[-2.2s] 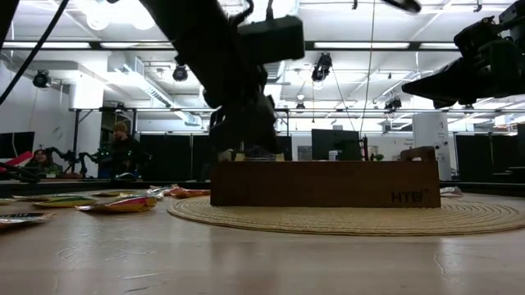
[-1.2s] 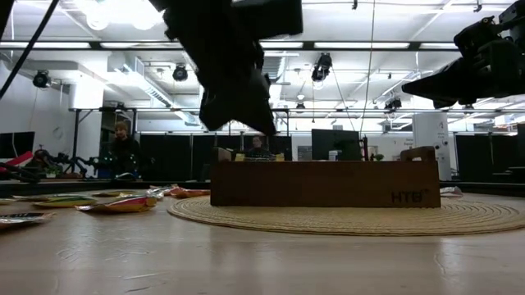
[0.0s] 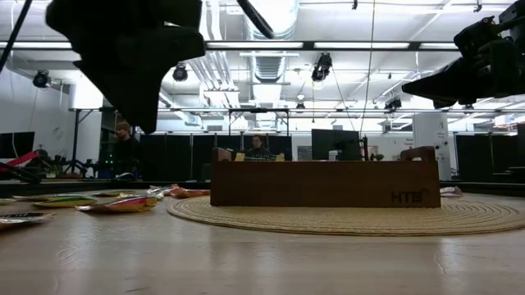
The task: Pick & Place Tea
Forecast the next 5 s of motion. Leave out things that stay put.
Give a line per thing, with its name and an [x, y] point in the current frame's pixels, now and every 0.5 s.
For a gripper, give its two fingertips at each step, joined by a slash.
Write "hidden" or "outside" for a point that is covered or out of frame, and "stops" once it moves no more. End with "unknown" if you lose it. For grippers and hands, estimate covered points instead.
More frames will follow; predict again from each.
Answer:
yellow tea packet: hidden hidden hidden hidden hidden hidden [66, 159] [125, 137] [223, 100] [254, 117] [261, 149]
robot's left gripper: [139, 122]/[152, 128] [77, 147]/[93, 155] [34, 156]/[54, 163] outside/[1, 169] outside outside [18, 186]/[19, 186] [161, 111]/[162, 111] [227, 95]/[228, 96] [256, 115]/[256, 115] [259, 148]/[260, 149]

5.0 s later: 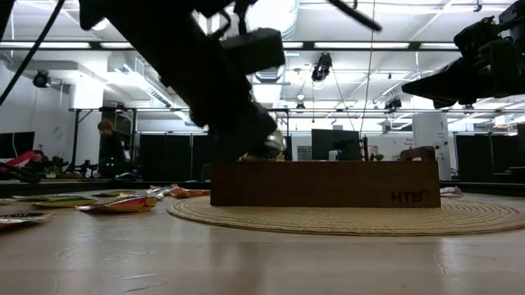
yellow tea packet: [261, 149] [255, 161] [251, 162] [250, 161] [250, 159] [249, 160] [248, 166] stops
robot's left gripper: [259, 148]/[260, 149] [251, 158]/[252, 160] [249, 160]/[250, 162] [249, 150]/[254, 161] [256, 120]/[261, 130] [252, 129]/[258, 140] [248, 141]/[253, 152] [248, 142]/[254, 153] [252, 133]/[258, 143] [244, 161]/[249, 172] [257, 141]/[263, 151]

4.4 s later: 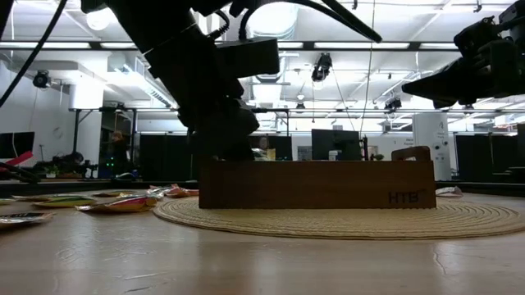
robot's left gripper: [243, 163]/[248, 174] [258, 141]/[264, 150] [241, 115]/[247, 122] [245, 93]/[252, 90] [221, 102]/[227, 94] [227, 108]/[233, 101] [230, 112]/[236, 105] [232, 119]/[238, 112] [237, 135]/[243, 127] [238, 150]/[243, 142] [257, 149]/[263, 140]

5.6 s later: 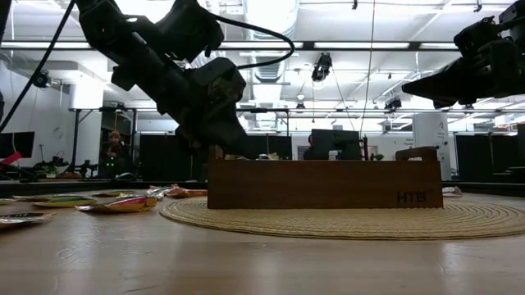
yellow tea packet: [253, 173] [253, 168] [261, 147] [249, 157] [244, 161] stops
robot's left gripper: [250, 157]/[255, 150] [259, 143]/[259, 143] [272, 115]/[272, 115] [261, 124]/[261, 124] [259, 126]/[262, 121] [247, 89]/[253, 81] [172, 110]/[177, 105] [117, 149]/[122, 151] [81, 180]/[84, 184] [78, 187]/[78, 190] [84, 178]/[83, 178]

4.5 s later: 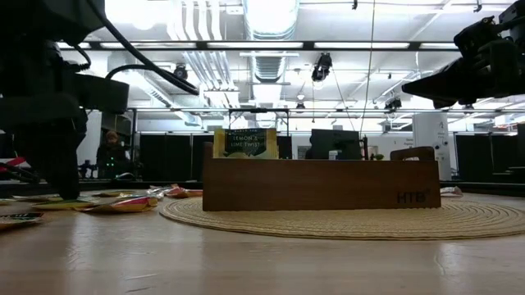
yellow tea packet: [64, 205] [62, 206] [60, 206] [64, 206] [70, 206] [75, 206] [81, 197] [144, 126] [187, 83] [219, 72] [244, 92]
robot's left gripper: [78, 187]/[78, 190] [84, 178]/[83, 178] [74, 193]/[73, 193] [79, 191]/[77, 191] [93, 181]/[92, 178] [93, 204]/[91, 204] [93, 193]/[93, 193] [168, 112]/[168, 112] [217, 57]/[217, 57] [232, 47]/[232, 47] [254, 74]/[254, 74]

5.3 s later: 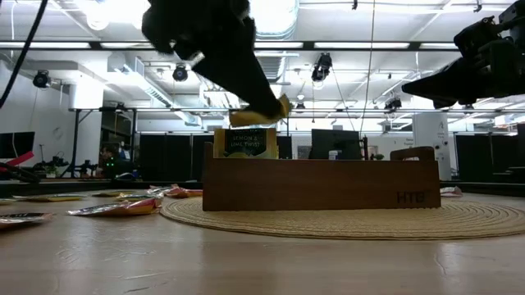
yellow tea packet: [244, 161] [244, 164] [240, 172] [241, 172] [250, 172] [248, 166] [250, 166] [250, 166] [244, 169] stops
yellow tea packet: [260, 113] [257, 136] [247, 161] [248, 164] [256, 164] [251, 165] [253, 165] [253, 165] [246, 166] stops
red and orange tea packet: [116, 208] [116, 208] [116, 208] [116, 208] [116, 208] [104, 209] stops
robot's left gripper: [273, 108]/[273, 108] [265, 133]/[265, 133] [250, 157]/[250, 157] [256, 161]/[256, 165] [269, 154]/[270, 167] [270, 141]/[274, 154] [264, 114]/[268, 129] [254, 125]/[257, 139] [249, 142]/[247, 156] [254, 111]/[254, 124] [209, 84]/[209, 98]

